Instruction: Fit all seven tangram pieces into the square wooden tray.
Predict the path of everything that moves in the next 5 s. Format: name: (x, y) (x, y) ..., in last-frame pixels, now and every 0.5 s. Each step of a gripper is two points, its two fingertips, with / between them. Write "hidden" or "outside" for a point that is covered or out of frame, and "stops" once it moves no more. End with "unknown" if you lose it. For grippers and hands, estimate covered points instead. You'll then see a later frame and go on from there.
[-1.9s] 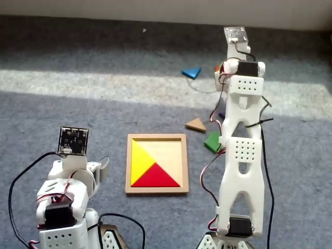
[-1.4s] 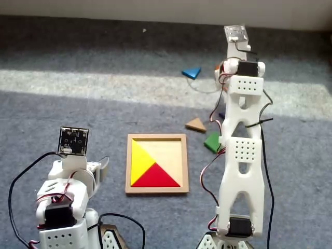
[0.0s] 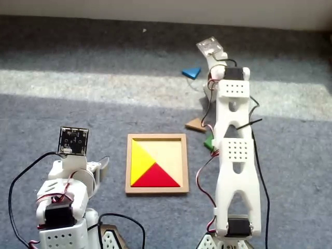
orange parallelogram piece: hidden (221, 107) (220, 105) (212, 107) (184, 131) (161, 146) (158, 150) (155, 146) (154, 144) (153, 142) (150, 141)
right gripper: (215, 101)/(226, 95) (216, 112)/(226, 104) (216, 109)/(226, 102) (208, 112)/(219, 104) (182, 138)/(191, 127) (165, 153)/(170, 141) (162, 158)/(166, 144) (160, 155)/(167, 142) (161, 154)/(169, 141) stops

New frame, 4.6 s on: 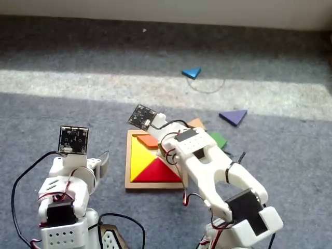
right gripper: (162, 153)/(172, 141) (158, 153)/(168, 141) (156, 153)/(165, 140) (159, 150)/(170, 138) (178, 139)/(192, 128) (187, 136)/(202, 126) (189, 134)/(203, 123) (193, 131)/(203, 123) (193, 131)/(202, 124) (171, 153)/(179, 144) (159, 160)/(167, 151)

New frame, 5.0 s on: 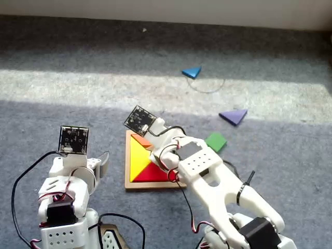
right gripper: (159, 160)/(167, 151) (157, 161)/(165, 153) (158, 163)/(166, 155) (153, 169)/(162, 159) (154, 168)/(164, 157) (155, 168)/(165, 156) (157, 167)/(167, 155) (157, 167)/(168, 155) (159, 164)/(170, 153) (172, 154)/(185, 143) (175, 150)/(188, 140)

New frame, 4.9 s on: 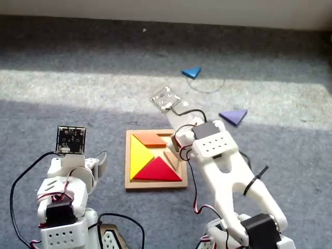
right gripper: (175, 150)/(189, 140) (173, 150)/(187, 140) (173, 149)/(187, 139) (180, 146)/(194, 137) (172, 155)/(188, 146) (168, 163)/(182, 153) (167, 165)/(180, 154) (167, 165)/(179, 154) (169, 168)/(178, 157) (167, 170)/(175, 161) (166, 169)/(174, 160)

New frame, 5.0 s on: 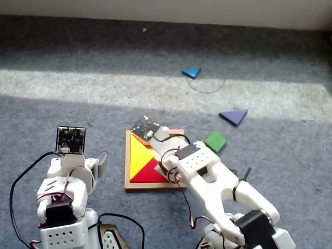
small tan triangle piece: hidden hidden (166, 157) (168, 147) (165, 140) (168, 141) (169, 141) (169, 141) hidden hidden hidden
right gripper: (165, 169)/(174, 160) (164, 163)/(173, 154) (160, 159)/(172, 150) (161, 146)/(173, 138) (157, 138)/(170, 129) (162, 137)/(179, 128) (168, 142)/(186, 135) (167, 148)/(183, 139) (164, 147)/(178, 137) (162, 152)/(175, 141) (157, 157)/(170, 146)

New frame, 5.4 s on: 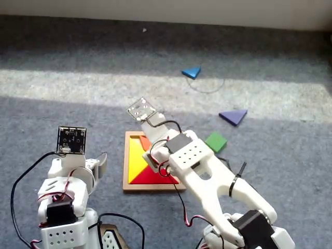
right gripper: (154, 161)/(167, 150) (161, 161)/(174, 150) (165, 164)/(177, 154) (163, 162)/(176, 151) (164, 163)/(176, 151) (158, 168)/(170, 156) (156, 167)/(168, 155) (158, 166)/(170, 154) (161, 163)/(173, 151) (159, 151)/(172, 140) (165, 161)/(176, 149)

